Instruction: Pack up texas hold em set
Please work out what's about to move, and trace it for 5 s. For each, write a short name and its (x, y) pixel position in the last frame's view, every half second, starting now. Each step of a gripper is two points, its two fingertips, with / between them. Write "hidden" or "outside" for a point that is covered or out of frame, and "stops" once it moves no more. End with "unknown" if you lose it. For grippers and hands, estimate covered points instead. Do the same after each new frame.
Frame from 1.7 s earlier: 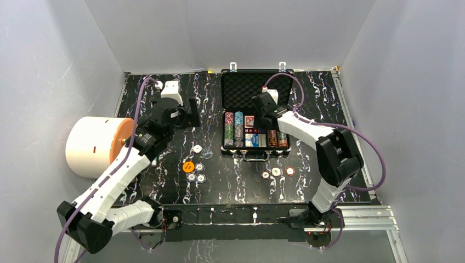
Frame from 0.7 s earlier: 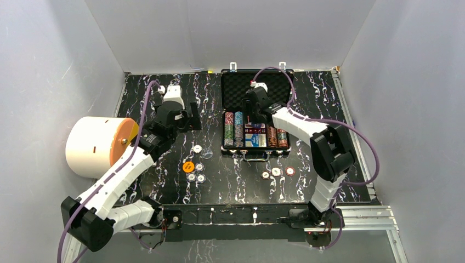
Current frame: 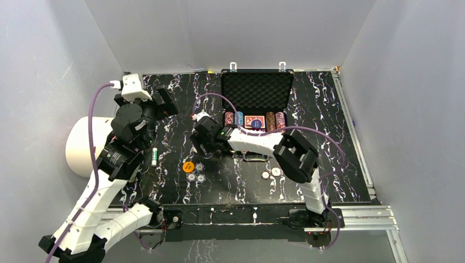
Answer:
clear round dealer button: (206, 153) (207, 153) (216, 150) (234, 142) (254, 140) stops
robot's left gripper: (147, 95)/(173, 91) (151, 99)/(176, 96) (151, 100)/(177, 97) (165, 114)/(188, 111) (183, 145)/(203, 142) (184, 157)/(202, 152) (183, 168)/(196, 165) (184, 166)/(196, 163) (184, 165)/(194, 162) (180, 170)/(194, 167) (180, 172)/(194, 170)
robot's right gripper: (200, 152)/(216, 143) (200, 155)/(213, 146) (202, 153)/(211, 147) (234, 134)/(245, 133) (248, 136)/(259, 135) (246, 136)/(262, 134) (246, 132)/(261, 131) (246, 134)/(261, 134) stops

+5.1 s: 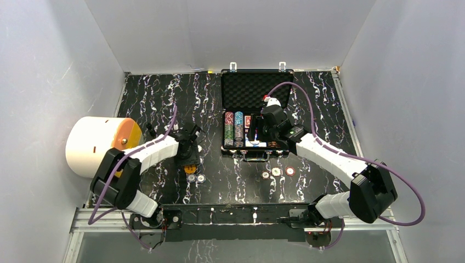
orange round blind button: (190, 169) (190, 169) (190, 169) (213, 148) (246, 136) (254, 137) stops
robot's left gripper: (186, 168)/(195, 166) (186, 168)/(195, 167) (187, 168)/(195, 167) (213, 143)/(221, 143) (247, 134)/(255, 134) (251, 135)/(260, 136) (249, 131)/(262, 132) (201, 123)/(222, 125) (187, 146)/(205, 143) (194, 147)/(207, 145) (195, 149)/(203, 148)
robot's right gripper: (247, 134)/(262, 135) (248, 134)/(262, 134) (249, 132)/(264, 133) (263, 126)/(279, 128) (288, 123)/(302, 130) (294, 123)/(309, 131) (290, 124)/(307, 132) (267, 150)/(285, 154) (256, 148)/(273, 152) (252, 138)/(269, 141) (251, 137)/(268, 139)

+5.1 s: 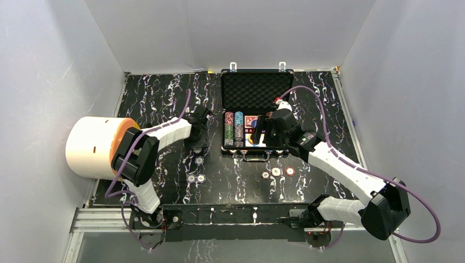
white poker chip: (197, 149) (204, 142) (211, 138) (218, 138) hidden hidden hidden hidden hidden hidden hidden
robot's left gripper: (194, 149)/(203, 148) (198, 150)/(204, 149) (214, 137)/(219, 133) (218, 140)/(222, 134) (214, 143)/(222, 130) (183, 115)/(200, 109) (163, 120)/(183, 114) (163, 122)/(183, 116) (164, 122)/(184, 117) (163, 122)/(184, 117) (157, 118)/(179, 112)
robot's right gripper: (252, 136)/(268, 138) (249, 137)/(266, 138) (226, 142)/(239, 142) (219, 136)/(227, 137) (221, 134)/(222, 134) (236, 129)/(236, 129) (226, 144)/(226, 144) (227, 143)/(227, 143) (228, 145)/(230, 137) (225, 135)/(227, 129) (218, 130)/(227, 125)

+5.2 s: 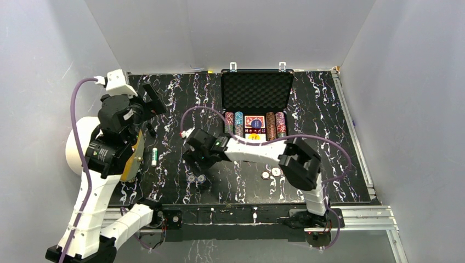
blue and white poker chip: (201, 178) hidden (201, 178) hidden hidden hidden hidden (233, 128) (232, 126) hidden hidden
robot's left gripper: (135, 100)/(160, 93) (132, 99)/(158, 93) (135, 102)/(161, 96) (141, 106)/(165, 100) (164, 122)/(184, 117) (212, 137)/(224, 139) (226, 131)/(234, 133) (231, 129)/(235, 130) (233, 128)/(233, 128) (239, 129)/(239, 129) (240, 137)/(240, 137)
robot's right gripper: (194, 174)/(207, 163) (198, 185)/(206, 174) (197, 180)/(204, 172) (197, 174)/(204, 167) (221, 142)/(230, 141) (235, 130)/(241, 135) (236, 124)/(240, 131) (233, 125)/(237, 132) (232, 122)/(239, 135) (260, 116)/(272, 125) (267, 128)/(279, 137)

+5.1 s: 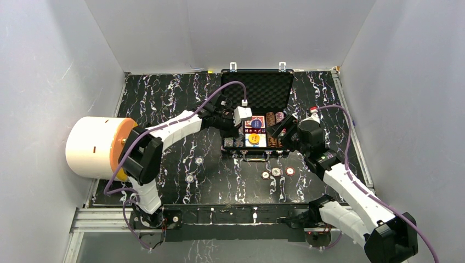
robot's left gripper: (240, 136)/(240, 136) (238, 138)/(238, 138) (240, 134)/(240, 139) (223, 103)/(232, 112) (199, 120)/(213, 121) (190, 122)/(205, 122) (187, 123)/(202, 122) (156, 105)/(177, 98) stops
robot's right gripper: (267, 128)/(279, 137) (267, 130)/(278, 139) (265, 134)/(277, 142) (250, 132)/(255, 134) (233, 129)/(240, 130) (237, 138)/(241, 137) (234, 134)/(243, 132) (203, 154)/(213, 148) (193, 163)/(207, 154) (195, 163)/(204, 156) (197, 162)/(204, 157)

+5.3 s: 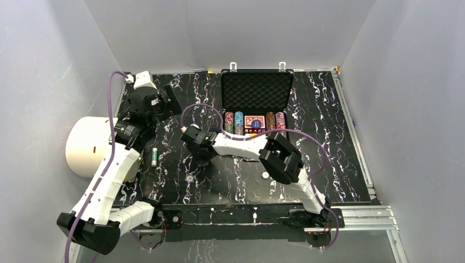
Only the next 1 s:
robot's left gripper: (156, 109)/(178, 102) (175, 142)/(192, 134) (193, 152)/(203, 148)
robot's right gripper: (201, 163)/(208, 158) (210, 158)/(219, 155) (215, 148)/(224, 147)

